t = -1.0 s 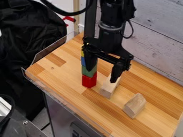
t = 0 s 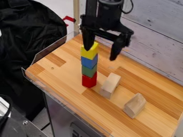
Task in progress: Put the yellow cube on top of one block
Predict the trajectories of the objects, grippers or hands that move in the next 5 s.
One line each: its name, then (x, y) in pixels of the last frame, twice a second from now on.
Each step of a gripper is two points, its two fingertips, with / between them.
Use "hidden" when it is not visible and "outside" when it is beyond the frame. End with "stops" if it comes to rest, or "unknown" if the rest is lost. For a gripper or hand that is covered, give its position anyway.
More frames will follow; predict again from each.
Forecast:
yellow cube: (90, 50) (90, 50) (90, 50) (90, 50) (90, 50) (91, 50) (91, 51) (91, 51) (90, 46) (95, 45) (106, 59)
black robot gripper: (87, 50)/(112, 60) (74, 37)/(99, 45) (70, 37)/(94, 44) (68, 40)/(92, 46) (69, 43)/(92, 50) (72, 48)/(95, 55) (74, 49)/(98, 57) (78, 52)/(95, 58) (78, 49)/(93, 54) (82, 48)/(99, 53) (94, 62)/(110, 68)

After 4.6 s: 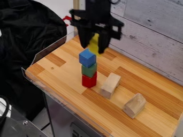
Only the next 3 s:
yellow cube: (97, 45) (109, 63) (120, 80) (117, 78) (114, 78) (111, 78) (110, 78)
black robot gripper: (84, 48)/(101, 54) (97, 65)/(113, 72) (110, 83)/(124, 90) (107, 81)/(122, 87) (104, 81)/(118, 86) (101, 80)/(115, 86) (100, 81)/(115, 86)

